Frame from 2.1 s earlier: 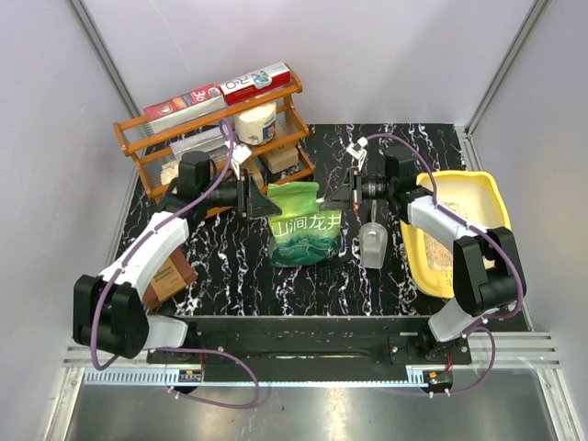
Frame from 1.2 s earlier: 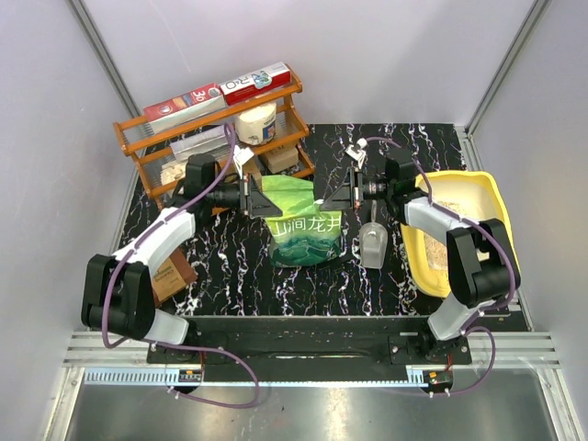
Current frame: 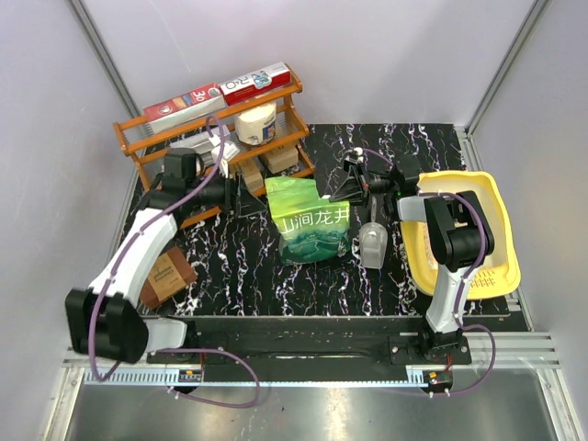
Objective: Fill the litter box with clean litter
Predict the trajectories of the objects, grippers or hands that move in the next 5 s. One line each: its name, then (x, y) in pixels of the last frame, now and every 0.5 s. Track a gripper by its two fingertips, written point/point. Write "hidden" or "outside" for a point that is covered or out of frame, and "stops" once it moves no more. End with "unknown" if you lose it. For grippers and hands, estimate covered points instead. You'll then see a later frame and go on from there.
robot's left gripper: (257, 201)/(267, 207) (296, 200)/(300, 216) (303, 209)/(304, 217) (305, 214)/(305, 215) (299, 212)/(300, 214) stops
robot's right gripper: (330, 200)/(330, 200) (329, 200)/(329, 200) (330, 200)/(330, 200) (346, 168)/(344, 173) (366, 113)/(364, 114) (356, 90)/(347, 83) (338, 108)/(362, 85) (343, 203)/(348, 177) (338, 212)/(338, 191) (335, 219)/(333, 199) (332, 219)/(330, 198)

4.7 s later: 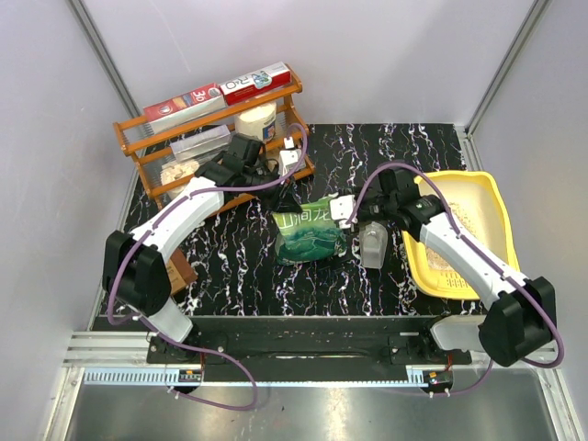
green litter bag: (309, 232) (310, 233) (310, 235) (298, 234) (292, 233) stops
robot's left gripper: (302, 209)/(302, 210) (302, 210)/(302, 212) (296, 213)/(297, 217) (276, 212)/(276, 212) (295, 207)/(296, 214) (308, 209)/(308, 209) (308, 210)/(308, 210) (310, 208)/(310, 211) (319, 207)/(319, 208) stops
robot's right gripper: (334, 221)/(332, 201) (331, 217)/(329, 201) (329, 213)/(329, 207) (312, 211)/(312, 211) (309, 212)/(309, 212) (313, 211)/(314, 207) (318, 211)/(319, 206) (322, 209)/(322, 209) (321, 210)/(321, 210) (334, 192)/(338, 185) (363, 197)/(370, 193)

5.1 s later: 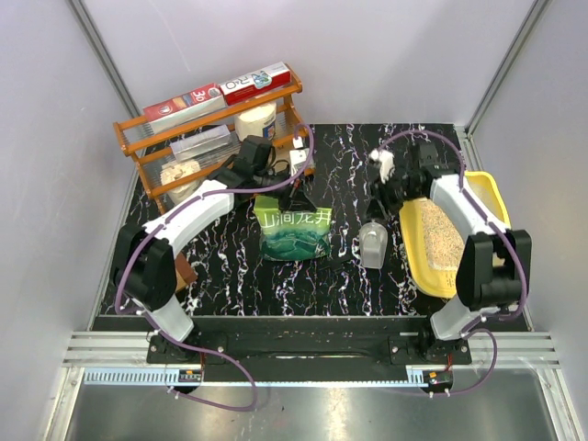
black bag clip: (334, 262) (334, 262) (334, 262) (335, 257) (337, 231) (337, 222) (336, 213) stops
robot's left gripper: (316, 209)/(316, 209) (314, 207)/(314, 207) (313, 205)/(313, 205) (313, 205)/(313, 205) (310, 202)/(310, 202) (311, 200)/(311, 200) (311, 199)/(311, 199) (312, 196)/(313, 199) (317, 196)/(319, 202) (319, 201)/(319, 206) (320, 205)/(320, 207)
robot's right gripper: (364, 217)/(370, 211) (352, 261)/(351, 251) (344, 269)/(341, 259) (335, 262)/(334, 261) (343, 229)/(343, 229) (350, 216)/(350, 216) (343, 202)/(343, 202) (340, 199)/(340, 199) stops

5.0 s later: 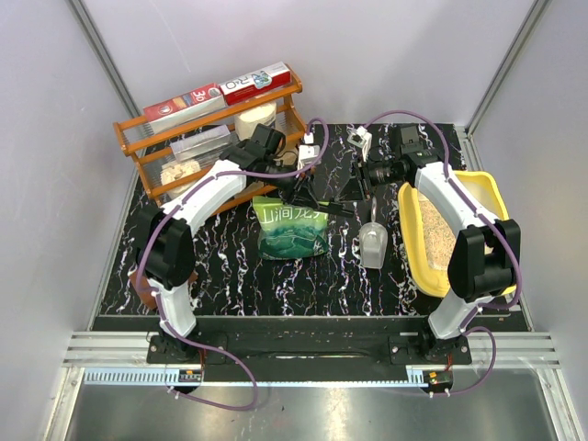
black bag clip: (334, 209) (334, 212) (334, 212) (334, 212) (334, 214) (343, 208) (346, 206) (343, 205) (340, 206) (334, 210) (325, 212)
robot's left gripper: (320, 205)/(320, 207) (320, 206)/(320, 209) (320, 207)/(320, 209) (320, 206)/(320, 209) (320, 204)/(320, 210) (316, 207)/(316, 209) (315, 207)/(315, 207) (315, 207)/(315, 207) (314, 204)/(314, 207) (285, 210)/(285, 214) (285, 213)/(285, 213)
robot's right gripper: (336, 200)/(338, 196) (340, 208)/(343, 197) (339, 208)/(342, 197) (334, 214)/(336, 205) (333, 212)/(333, 211) (342, 207)/(342, 207) (348, 204)/(348, 203) (344, 202)/(344, 201) (340, 205)/(340, 204) (336, 206)/(336, 205) (324, 210)/(324, 209)

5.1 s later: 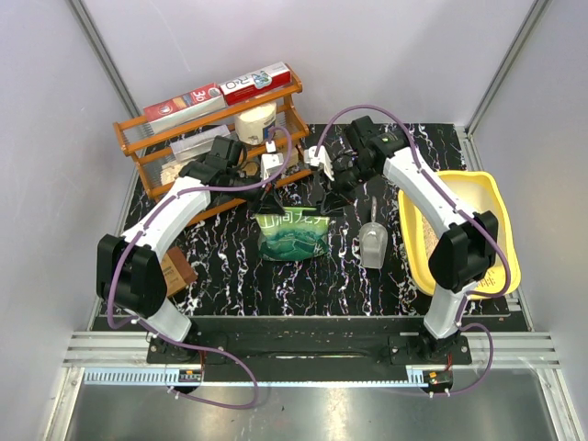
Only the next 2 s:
robot's right gripper: (322, 210)/(321, 209) (315, 210)/(315, 209) (311, 210)/(311, 209) (310, 211)/(310, 209) (314, 219)/(315, 204)

